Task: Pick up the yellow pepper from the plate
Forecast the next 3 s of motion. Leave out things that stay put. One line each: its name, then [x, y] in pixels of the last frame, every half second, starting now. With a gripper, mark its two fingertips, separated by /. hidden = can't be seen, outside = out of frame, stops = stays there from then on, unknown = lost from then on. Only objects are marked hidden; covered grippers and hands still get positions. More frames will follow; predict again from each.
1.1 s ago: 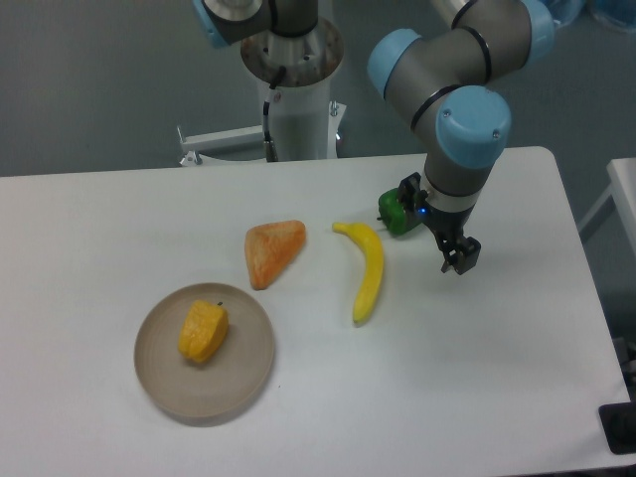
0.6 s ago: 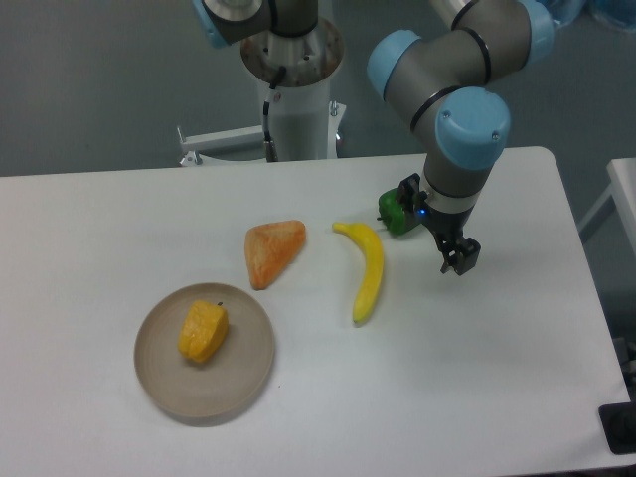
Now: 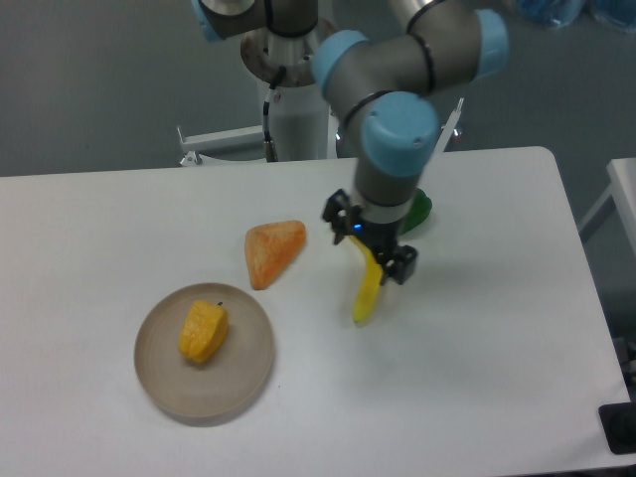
yellow pepper: [204, 332] [204, 332] [204, 332] [204, 332] [204, 332] [204, 330] [248, 308]
gripper: [380, 280]/[336, 245] [314, 297]/[264, 272] [260, 319]/[208, 300] [230, 339]/[179, 322] [213, 345]/[164, 326] [211, 348]/[201, 344] [243, 327]/[234, 325]

